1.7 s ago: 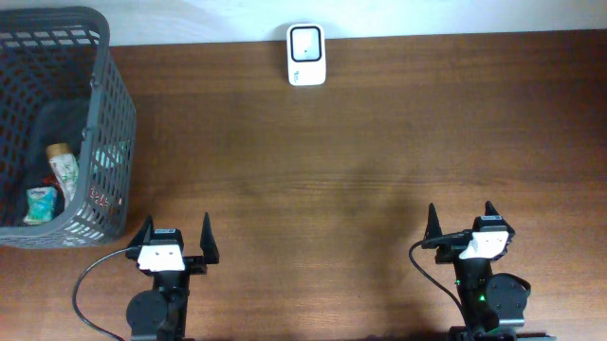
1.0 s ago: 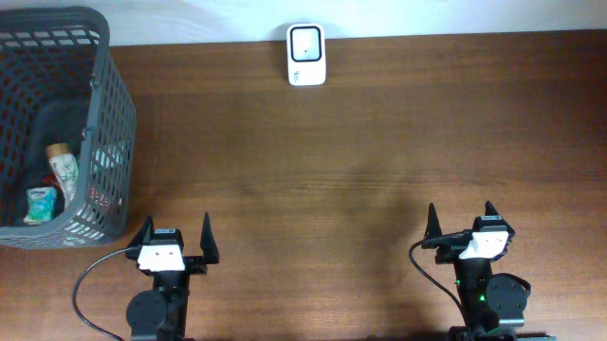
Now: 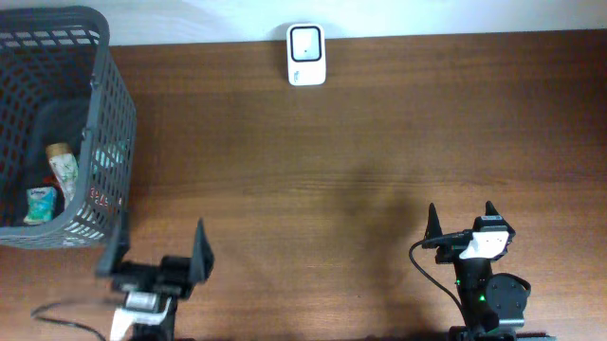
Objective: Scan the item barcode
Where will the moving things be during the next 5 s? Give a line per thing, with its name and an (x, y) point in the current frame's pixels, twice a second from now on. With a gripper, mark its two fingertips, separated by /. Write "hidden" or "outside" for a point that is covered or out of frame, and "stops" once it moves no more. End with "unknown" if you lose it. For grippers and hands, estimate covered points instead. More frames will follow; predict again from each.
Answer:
white tube with gold cap: (68, 180) (68, 180) (68, 180) (68, 180) (63, 168) (97, 116) (209, 118) (320, 119) (335, 121) stops
robot's left gripper: (128, 208)/(197, 216) outside outside/(39, 128) (51, 194)/(80, 185) (63, 175)/(64, 175) outside (299, 40)/(300, 40) (325, 112)/(338, 109) (302, 52)/(320, 47) outside/(5, 52) (70, 139)/(98, 121)

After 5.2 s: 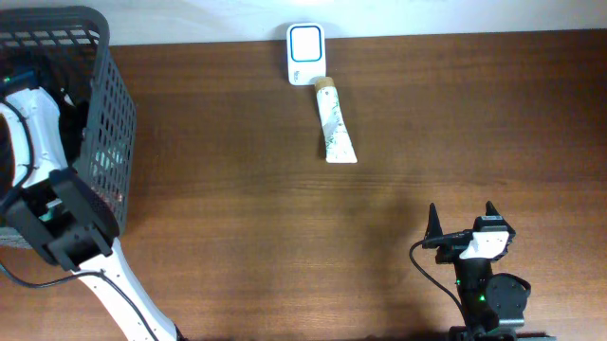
mint green pouch: (101, 162) (101, 165) (101, 165) (99, 166) (75, 138) (37, 29) (186, 89) (304, 136) stops
red candy bar: (80, 188) hidden hidden hidden hidden (69, 204) (69, 204) (69, 204) hidden (69, 204) (69, 204)
robot's left gripper: (90, 155)/(112, 137) (73, 147)/(91, 127) (54, 159)/(94, 142) (82, 176)/(107, 174) (91, 161)/(92, 161) outside (276, 91)/(277, 91) (269, 103)/(315, 102) outside/(20, 56) outside/(32, 123) (14, 152)/(50, 115)

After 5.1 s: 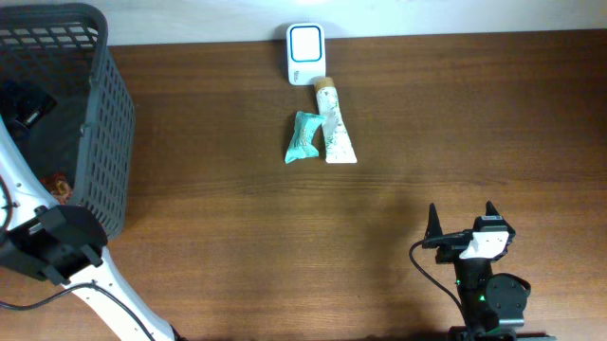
red candy bar: (69, 204) (69, 204) (69, 204) (52, 164) (8, 66) (253, 80) (276, 141) stops
robot's left gripper: (15, 153)/(51, 116) (36, 176)/(72, 144) (64, 211)/(94, 185) (84, 199)/(86, 198) outside (251, 63)/(251, 63) (257, 103)/(281, 101) outside/(33, 18) (16, 177)/(64, 176) (31, 215)/(59, 213) (41, 135)/(42, 135)

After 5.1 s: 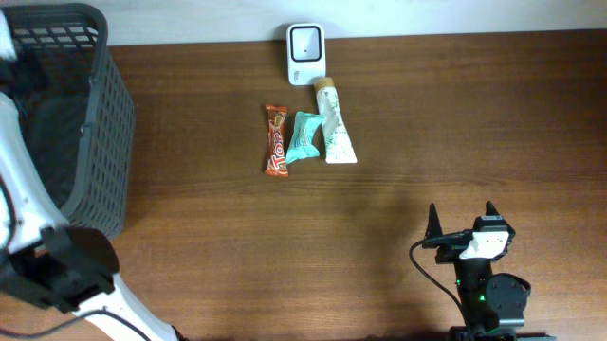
small teal tissue pack: hidden (250, 57) (257, 140) (256, 146) stops
robot's left gripper: (29, 83)/(29, 83) (237, 45)/(237, 45) (247, 131)/(261, 132) (209, 43)/(266, 43) (86, 42)/(144, 16) (79, 55)/(137, 29) (197, 73)/(253, 73) (206, 74)/(262, 77) (224, 76)/(280, 83) (271, 97)/(322, 114) (284, 110)/(333, 128)

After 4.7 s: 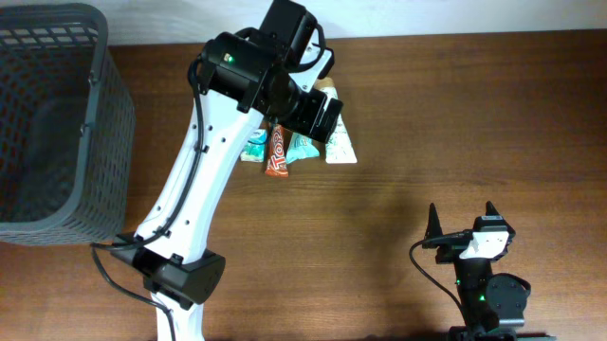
robot's left gripper: (285, 108)/(334, 127) (288, 118)/(336, 136) (246, 107)/(297, 114) (196, 99)/(248, 96) stops
robot's right gripper: (435, 205)/(485, 204) (435, 205)/(485, 204) (435, 205)/(485, 204) (408, 232)/(459, 196) (436, 163)/(495, 129) (374, 150)/(398, 144) (399, 108)/(443, 110) (335, 92)/(368, 91) (325, 124)/(344, 123) (328, 123)/(344, 122) (328, 123)/(329, 123)

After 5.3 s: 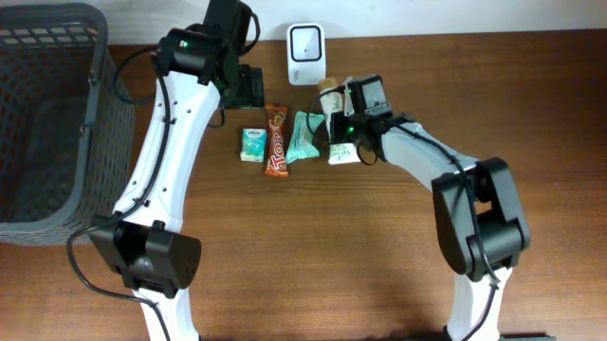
white tube with gold cap: (337, 122) (332, 67) (335, 45) (458, 64) (564, 150) (562, 156) stops
mint green pouch: (304, 136) (304, 136) (304, 136) (304, 136) (304, 136) (304, 136) (304, 136) (304, 137) (304, 138) (309, 139) (319, 141)
robot's left gripper: (197, 98)/(249, 95) (141, 98)/(190, 82) stops
robot's right gripper: (337, 124)/(337, 124) (333, 41)/(334, 41) (309, 50)/(309, 50) (500, 79)/(500, 80) (554, 123)/(582, 152) (538, 63)/(585, 99) (502, 77)/(550, 107) (393, 81)/(429, 100) (290, 132)/(307, 132) (316, 145)/(332, 143) (313, 131)/(337, 124)

